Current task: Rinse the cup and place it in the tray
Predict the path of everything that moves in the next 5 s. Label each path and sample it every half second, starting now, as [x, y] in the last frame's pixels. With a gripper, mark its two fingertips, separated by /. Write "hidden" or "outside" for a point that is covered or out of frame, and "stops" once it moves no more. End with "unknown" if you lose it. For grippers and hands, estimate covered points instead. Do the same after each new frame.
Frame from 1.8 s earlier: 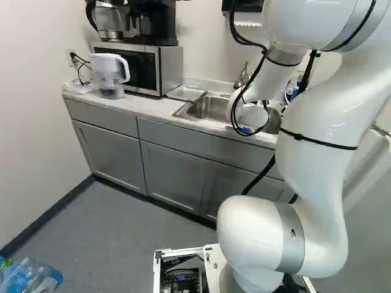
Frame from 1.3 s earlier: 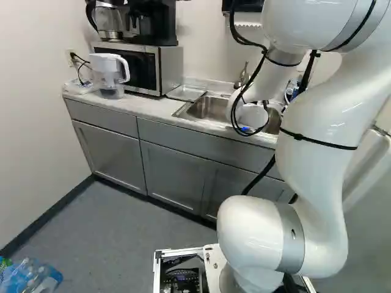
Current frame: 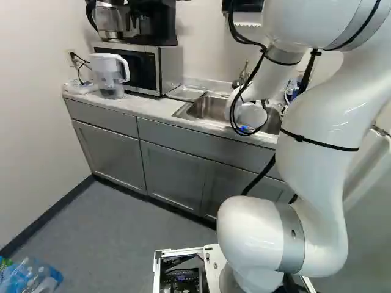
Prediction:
robot gripper: [234, 102]/[250, 105] [229, 98]/[245, 101] [225, 94]/[240, 97] [221, 89]/[237, 92] [218, 84]/[233, 86] [215, 79]/[230, 81] [213, 76]/[228, 79] [213, 74]/[227, 82] [216, 72]/[224, 84] [220, 70]/[220, 85] [223, 71]/[217, 85]

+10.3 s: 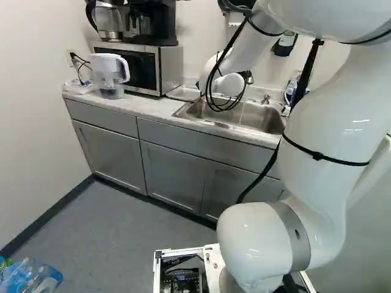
robot gripper: [218, 71]/[222, 85] [214, 73]/[225, 84] [213, 76]/[227, 81] [212, 77]/[227, 79] [206, 76]/[221, 79] [197, 74]/[211, 77] [193, 77]/[206, 80] [189, 80]/[201, 82] [185, 83]/[197, 84] [184, 84]/[197, 86] [182, 83]/[200, 86]

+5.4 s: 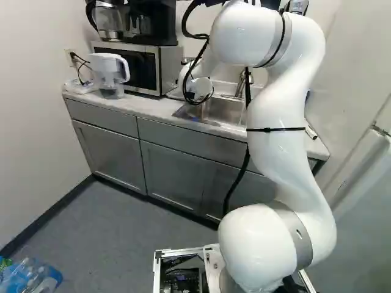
robot gripper: [180, 81]/[203, 84] [180, 75]/[205, 78] [180, 71]/[206, 74] [183, 66]/[209, 69] [190, 62]/[215, 65] [198, 58]/[223, 61] [206, 55]/[232, 58] [214, 52]/[241, 55] [223, 49]/[250, 53] [225, 52]/[252, 56] [225, 56]/[252, 60]

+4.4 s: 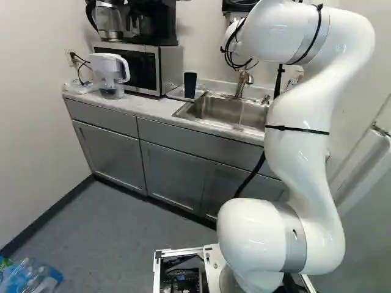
robot gripper: [225, 52]/[252, 56] [225, 55]/[252, 59] [225, 58]/[253, 63] [226, 62]/[254, 66] [229, 66]/[256, 71] [232, 70]/[260, 76] [235, 78]/[262, 85] [234, 92]/[263, 98] [234, 97]/[262, 104] stops

